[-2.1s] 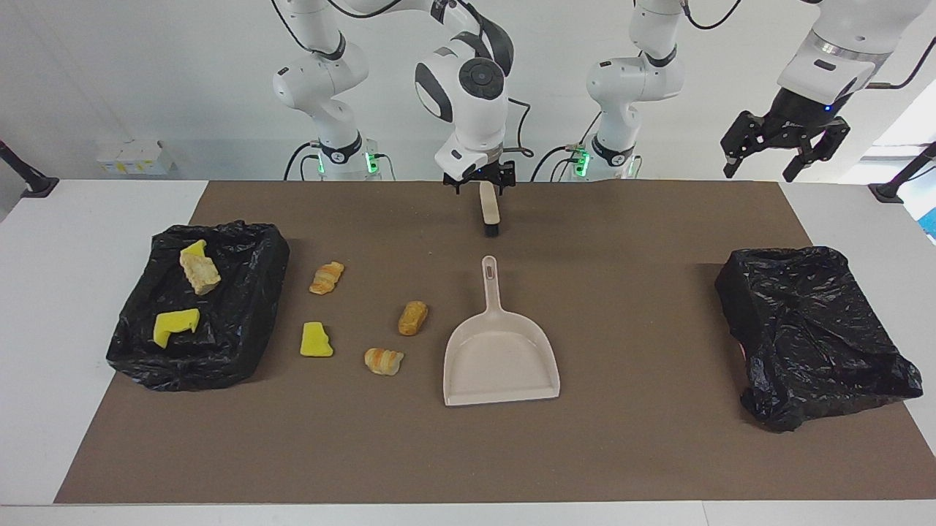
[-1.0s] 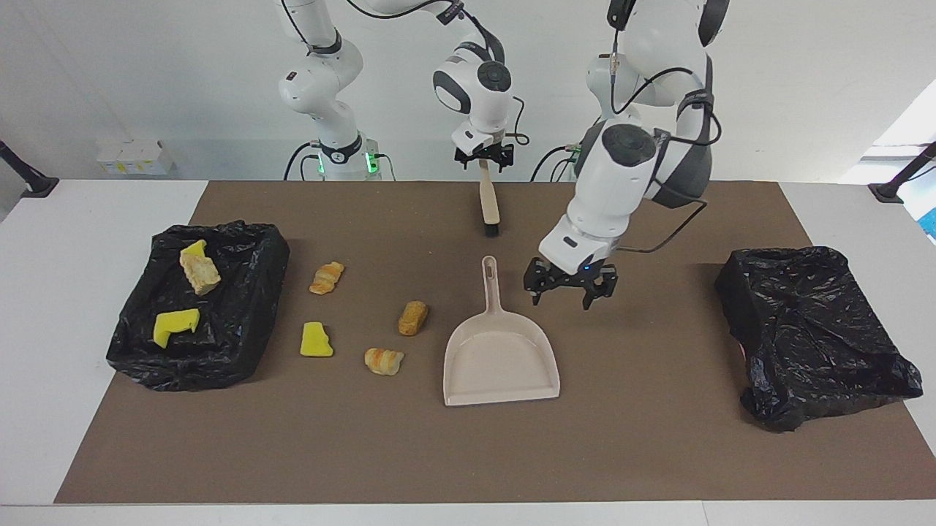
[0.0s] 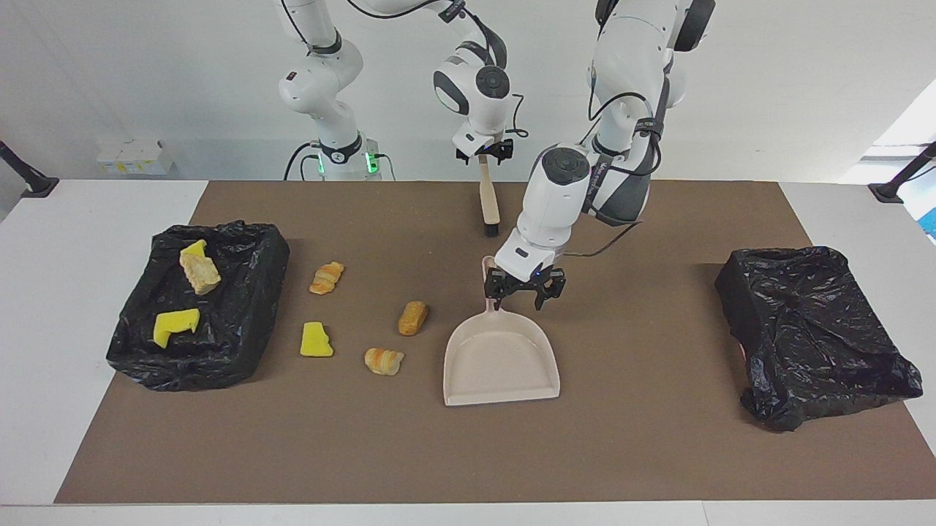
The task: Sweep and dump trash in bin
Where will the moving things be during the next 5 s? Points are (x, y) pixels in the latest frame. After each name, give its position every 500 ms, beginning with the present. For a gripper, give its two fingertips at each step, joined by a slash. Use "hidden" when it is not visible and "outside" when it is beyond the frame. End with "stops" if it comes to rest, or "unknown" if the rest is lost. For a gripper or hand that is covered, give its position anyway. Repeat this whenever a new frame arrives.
beige hand brush: (488, 202) (488, 202) (468, 196) (461, 192) (424, 213) (362, 261) (308, 309) (320, 326) (372, 326) (424, 310) (447, 296)
beige dustpan: (500, 349) (500, 349) (499, 346) (512, 344) (516, 334) (514, 330) (512, 320) (512, 315) (509, 311) stops
yellow sponge piece: (316, 340) (316, 340) (316, 340) (316, 340) (316, 340) (316, 340) (317, 340) (340, 333) (393, 329) (447, 319) (486, 316)
striped bread roll: (383, 361) (383, 361) (383, 361) (383, 361) (383, 361) (383, 361) (383, 361) (383, 361) (401, 362) (453, 352) (477, 347)
brown bread nugget: (412, 317) (412, 317) (412, 317) (412, 317) (412, 317) (412, 317) (412, 317) (412, 317) (415, 316) (451, 298) (483, 287)
robot's left gripper: (498, 308)/(536, 307) (480, 301)/(517, 300) (490, 301)/(510, 301) (499, 299)/(512, 299) (519, 282)/(533, 284) (540, 282)/(552, 289) (548, 279)/(558, 288) stops
robot's right gripper: (469, 163)/(498, 163) (474, 163)/(494, 163) (464, 155)/(473, 156) (459, 152)/(468, 153) (428, 172)/(438, 173) (353, 222)/(363, 223) (299, 266)/(311, 267) (298, 285)/(309, 285) (355, 285)/(366, 284) (409, 273)/(420, 271) (455, 254)/(465, 252)

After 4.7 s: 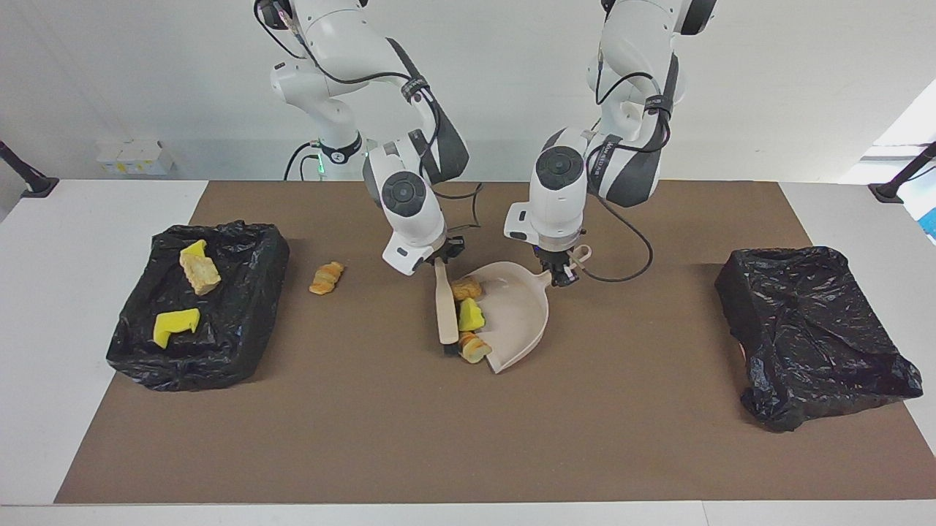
beige hand brush: (445, 304) (449, 291) (377, 278) (323, 258) (308, 240) (324, 256) (375, 273) (438, 272) (467, 263) (456, 265) (446, 297)
small croissant: (326, 278) (326, 278) (326, 278) (326, 278) (326, 278) (337, 284) (390, 298) (459, 302) (492, 302) stops
yellow sponge piece: (469, 314) (498, 317) (498, 319) (500, 319) (502, 315) (501, 313) (499, 311) (509, 309) stops
brown bread nugget: (465, 291) (495, 285) (496, 287) (499, 287) (500, 283) stops
robot's right gripper: (434, 263)/(444, 261) (445, 244)/(456, 243) (379, 227)/(389, 228) (337, 215)/(347, 218) (321, 197)/(331, 200) (330, 214)/(340, 216) (377, 232)/(387, 233) (433, 236)/(443, 235) (466, 222)/(476, 221) (437, 220)/(447, 217) (425, 259)/(435, 256)

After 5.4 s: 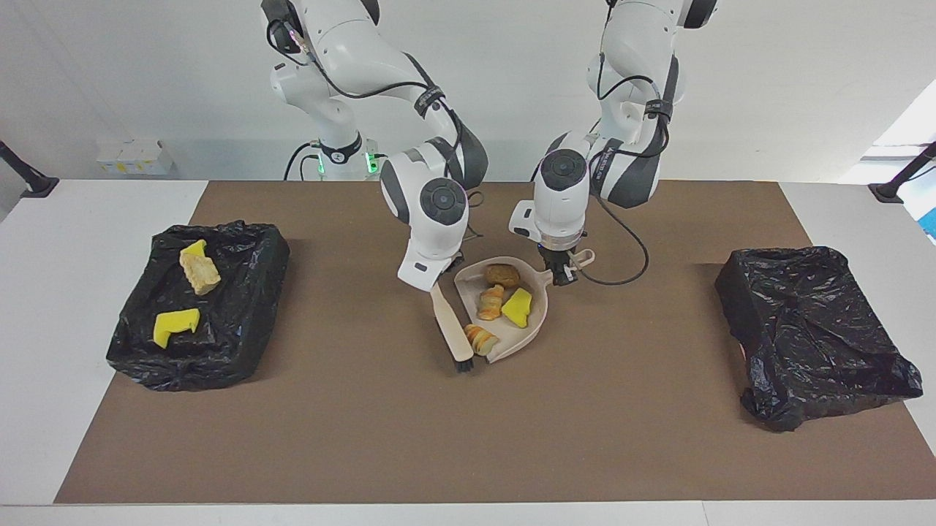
beige hand brush: (449, 323) (458, 316) (474, 300) (470, 285) (449, 269) (439, 261) (439, 244) (450, 202) (466, 175) (485, 172) (491, 172)
beige dustpan: (507, 302) (507, 302) (507, 302) (507, 302) (506, 300) (535, 286) (584, 261) (590, 233) (574, 215) (560, 214) (556, 213)
small croissant: (491, 301) (493, 300) (498, 294) (503, 283) (504, 279) (533, 262) (581, 235) (587, 210) (571, 195) (547, 200) (541, 202)
yellow sponge piece: (516, 307) (516, 307) (520, 307) (525, 306) (524, 302) (554, 287) (607, 258) (613, 229) (595, 211) (578, 212) (573, 212)
striped bread roll: (481, 339) (486, 334) (497, 319) (502, 303) (501, 301) (529, 286) (580, 260) (586, 232) (571, 214) (555, 215) (551, 215)
brown bread nugget: (502, 275) (502, 275) (502, 272) (502, 254) (498, 214) (492, 193) stops
robot's left gripper: (551, 273)/(557, 283) (551, 273)/(557, 283) (551, 272)/(557, 283) (552, 273)/(558, 284) (554, 277)/(558, 288) (606, 248)/(613, 260) (649, 223)/(658, 235) (635, 194)/(642, 204) (610, 180)/(616, 189) (596, 186)/(601, 195) (595, 189)/(600, 198)
robot's right gripper: (423, 283)/(433, 280) (429, 282)/(439, 279) (453, 253)/(463, 250) (457, 232)/(466, 229) (414, 219)/(424, 215) (419, 215)/(429, 213) (443, 196)/(453, 197) (470, 145)/(479, 149) (500, 133)/(508, 139) (517, 139)/(523, 145) (520, 153)/(528, 155)

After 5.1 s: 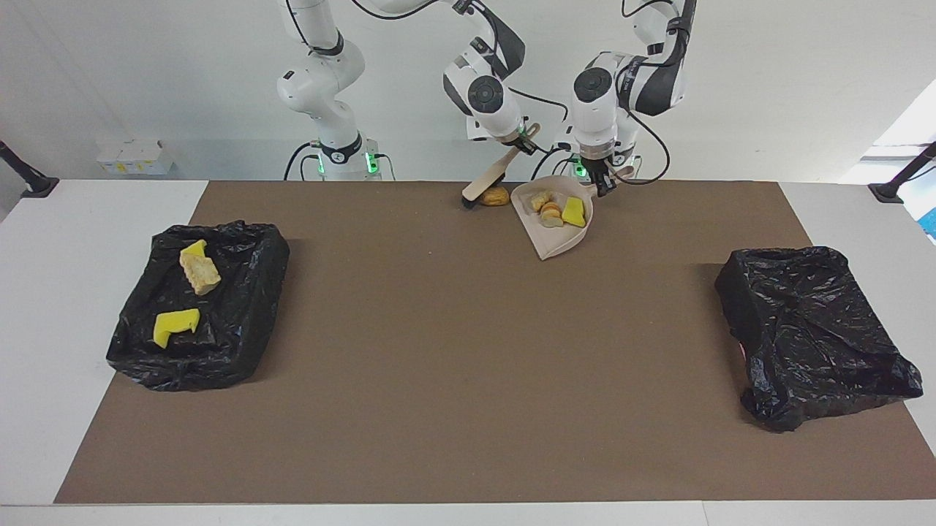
beige hand brush: (491, 172) (515, 196) (510, 214) (495, 221) (485, 219) (491, 218) stops
beige dustpan: (556, 213) (559, 218) (560, 220) (560, 222) (584, 226) (667, 234) (777, 253) (840, 265) (871, 274) (895, 273) (916, 249)
small croissant: (541, 202) (547, 201) (547, 202) (548, 203) (571, 206) (651, 212) (755, 228) (816, 238) (846, 248) (831, 256) (808, 290)
yellow sponge piece: (573, 212) (574, 218) (576, 223) (576, 225) (602, 232) (689, 241) (803, 258) (870, 266) (907, 273) (910, 277) (919, 252)
striped bread roll: (551, 215) (556, 218) (557, 222) (559, 223) (583, 227) (666, 235) (775, 253) (839, 263) (873, 272) (871, 277) (817, 266)
brown bread nugget: (494, 196) (529, 209) (538, 219) (540, 220) (562, 223) (643, 231) (750, 249) (810, 262) (842, 274) (815, 300) (790, 310)
robot's left gripper: (595, 190)/(600, 198) (597, 194)/(602, 203) (601, 202)/(605, 212) (605, 208)/(610, 217) (660, 208)/(665, 219) (757, 219)/(765, 231) (841, 224)/(851, 236) (918, 230)/(929, 242) outside outside outside
robot's right gripper: (519, 155)/(528, 157) (519, 163)/(528, 161) (502, 179)/(511, 178) (485, 184)/(494, 184) (497, 182)/(506, 184) (495, 178)/(504, 177) (483, 192)/(493, 191) (476, 194)/(506, 192) (453, 201)/(491, 201) (377, 230)/(420, 231) (262, 238)/(310, 236)

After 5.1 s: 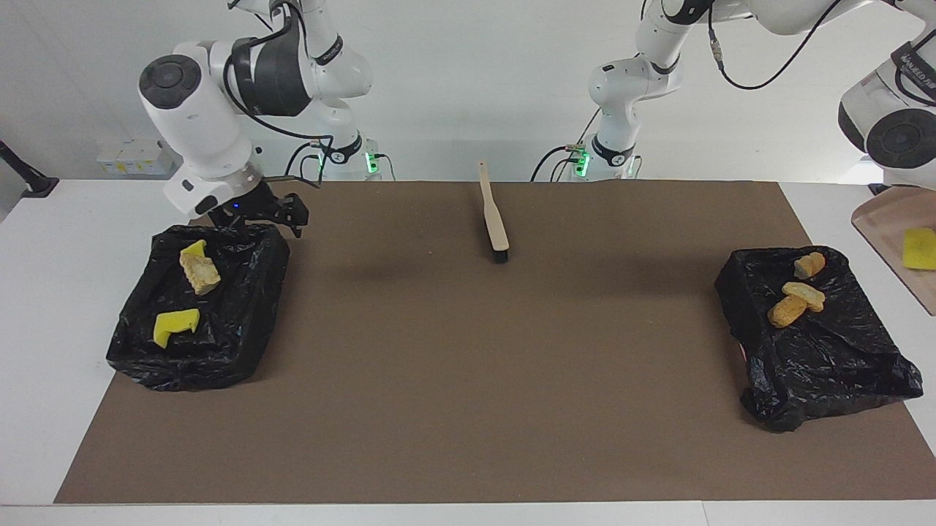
beige dustpan: (918, 245) (917, 238) (911, 245) (884, 264) (806, 281) (700, 324) (594, 354) (547, 353) (519, 353) stops
yellow sponge piece: (920, 248) (911, 244) (886, 264) (846, 313) stops
robot's left gripper: outside outside outside outside (823, 238)/(839, 249) (693, 291)/(709, 299) (559, 298)/(573, 299) (503, 301)/(517, 300) (495, 305)/(532, 304) (561, 286)/(607, 290) (661, 221)/(714, 228)
robot's right gripper: (249, 236)/(298, 234) (209, 204)/(259, 206) (213, 201)/(263, 203) (214, 201)/(263, 203) (214, 201)/(263, 203) (214, 201)/(263, 203) (214, 201)/(263, 203) (214, 201)/(263, 203) (214, 201)/(263, 203) (212, 202)/(262, 203) (192, 195)/(244, 197)

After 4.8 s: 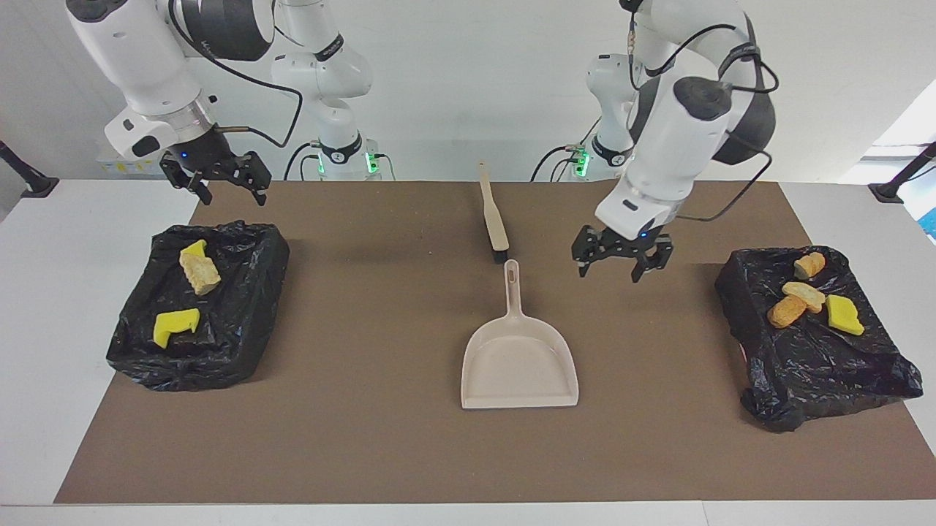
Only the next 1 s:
robot's left gripper: (638, 241)/(689, 248) (699, 180)/(754, 185) (708, 173)/(765, 178)

